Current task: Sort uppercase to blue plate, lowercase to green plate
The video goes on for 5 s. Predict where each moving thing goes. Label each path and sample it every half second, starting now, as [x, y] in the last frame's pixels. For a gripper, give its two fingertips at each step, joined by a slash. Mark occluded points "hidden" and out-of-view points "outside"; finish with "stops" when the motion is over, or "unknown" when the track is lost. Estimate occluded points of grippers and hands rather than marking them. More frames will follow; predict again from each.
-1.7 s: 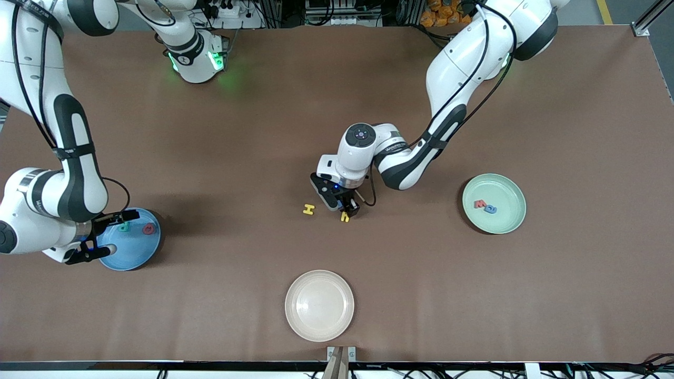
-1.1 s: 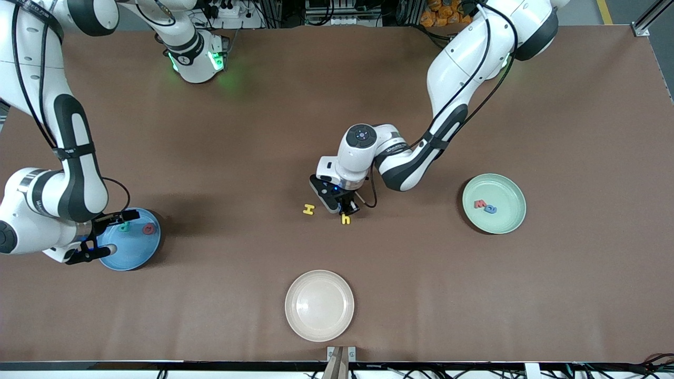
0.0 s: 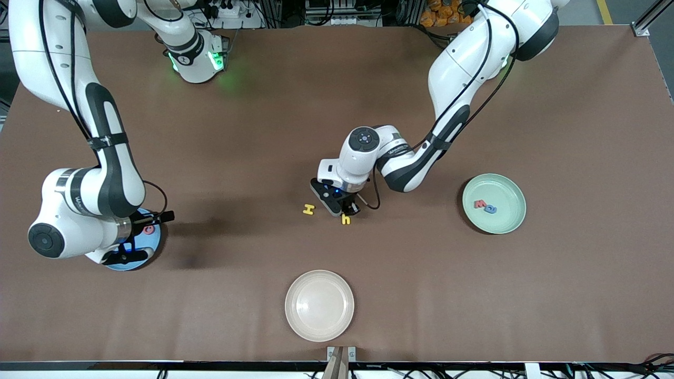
robot's left gripper: [335, 207]/[340, 213] [336, 206]/[341, 211] [343, 206]/[348, 212] [368, 208]/[374, 214] [403, 197]/[409, 203] [453, 195]/[459, 200] [492, 195]/[499, 200] [487, 194]/[496, 201] [478, 192]/[489, 200] [454, 191]/[466, 197] [443, 198]/[457, 203]
robot's right gripper: [144, 219]/[171, 215] [166, 215]/[195, 211] [192, 209]/[221, 207] [235, 202]/[264, 205] [268, 195]/[295, 201] [285, 194]/[311, 201] [295, 193]/[320, 202] [294, 200]/[318, 210] [296, 204]/[320, 213] stops

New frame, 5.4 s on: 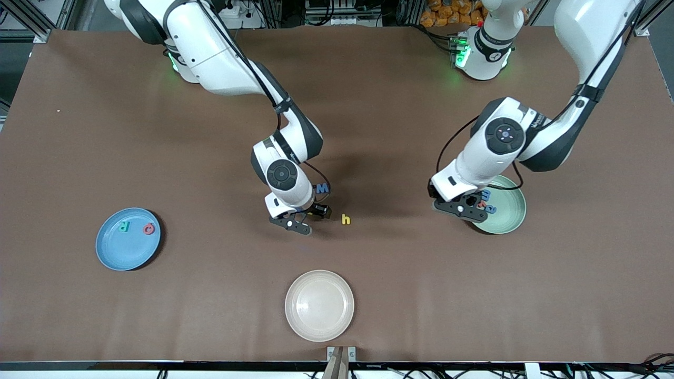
yellow uppercase letter H: hidden [310, 212] hidden hidden hidden hidden [127, 239] stops
robot's left gripper: [435, 202]/[449, 206] [423, 203]/[437, 205] [414, 206]/[431, 210] [398, 207]/[419, 212] [389, 218]/[409, 221] [388, 222]/[409, 224] [377, 221]/[397, 222] [357, 222]/[377, 222] [346, 226]/[365, 224] [338, 222]/[357, 221] [339, 223]/[357, 222]
robot's right gripper: [300, 207]/[323, 215] [308, 211]/[317, 214] [284, 215]/[294, 217] [214, 227]/[225, 227] [154, 236]/[164, 232] [115, 239]/[128, 232] [100, 243]/[127, 228] [107, 244]/[134, 229] stops

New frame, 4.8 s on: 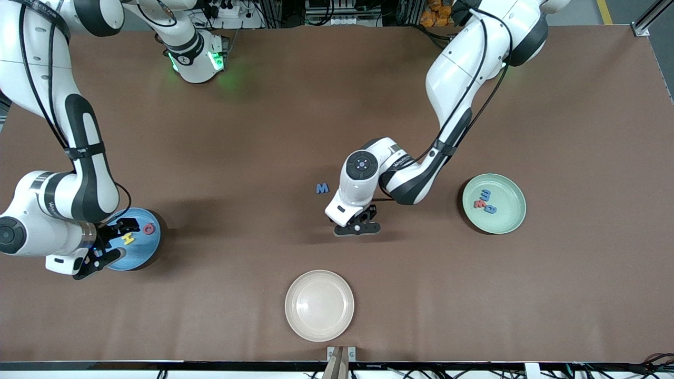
robot's left gripper: [339, 223]/[358, 222] [337, 222]/[356, 221] [339, 223]/[355, 222] [343, 223]/[353, 222] [343, 223]/[351, 222] [344, 222]/[352, 222] [360, 224]/[368, 223] [390, 216]/[399, 216] [430, 205]/[439, 206] [479, 206]/[488, 208] [497, 204]/[505, 206]
robot's right gripper: [110, 244]/[136, 229] [110, 244]/[137, 229] [111, 244]/[137, 229] [112, 244]/[138, 229] [137, 236]/[163, 225] [161, 230]/[188, 221] [188, 221]/[215, 213] [197, 208]/[224, 201] [251, 192]/[280, 189] [285, 185]/[313, 183] [299, 186]/[325, 186]

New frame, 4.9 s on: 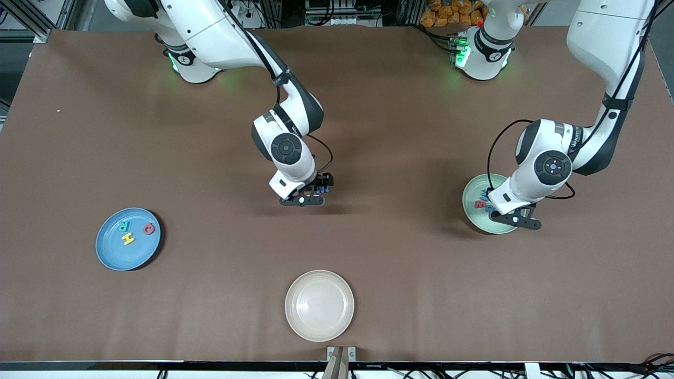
blue uppercase letter M: [322, 188] hidden hidden hidden hidden hidden hidden hidden hidden hidden [140, 249]
robot's left gripper: [498, 205]/[506, 206] [496, 206]/[506, 208] [497, 206]/[515, 210] [500, 200]/[535, 205] [518, 196]/[557, 199] [544, 182]/[587, 184] [572, 169]/[619, 168] [588, 160]/[632, 157] [580, 159]/[623, 154] [570, 156]/[615, 152] [593, 150]/[640, 144]
robot's right gripper: [298, 186]/[325, 185] [309, 186]/[335, 187] [316, 188]/[334, 189] [321, 187]/[332, 188] [309, 199]/[320, 200] [264, 212]/[276, 211] [204, 217]/[217, 214] [138, 224]/[151, 218] [125, 227]/[137, 221] [111, 232]/[126, 223] [100, 236]/[128, 219]

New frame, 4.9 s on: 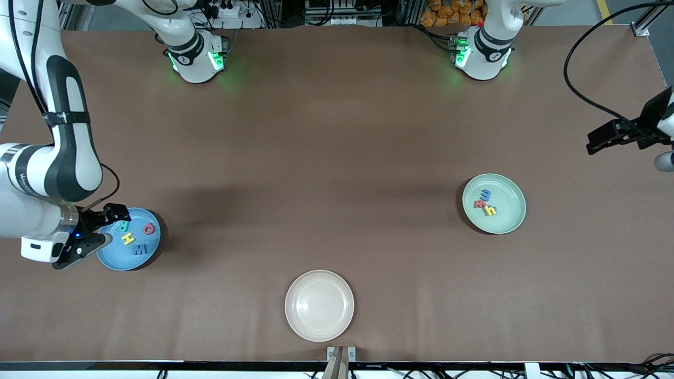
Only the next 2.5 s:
robot's left gripper: [590, 151]/[636, 146] [605, 139]/[652, 132] [604, 125]/[651, 118] [599, 113]/[645, 106] stops
robot's right gripper: [99, 236]/[128, 219] [106, 227]/[135, 215] [134, 197]/[162, 188] [120, 188]/[151, 178] [94, 169]/[130, 161] [59, 146]/[100, 139]

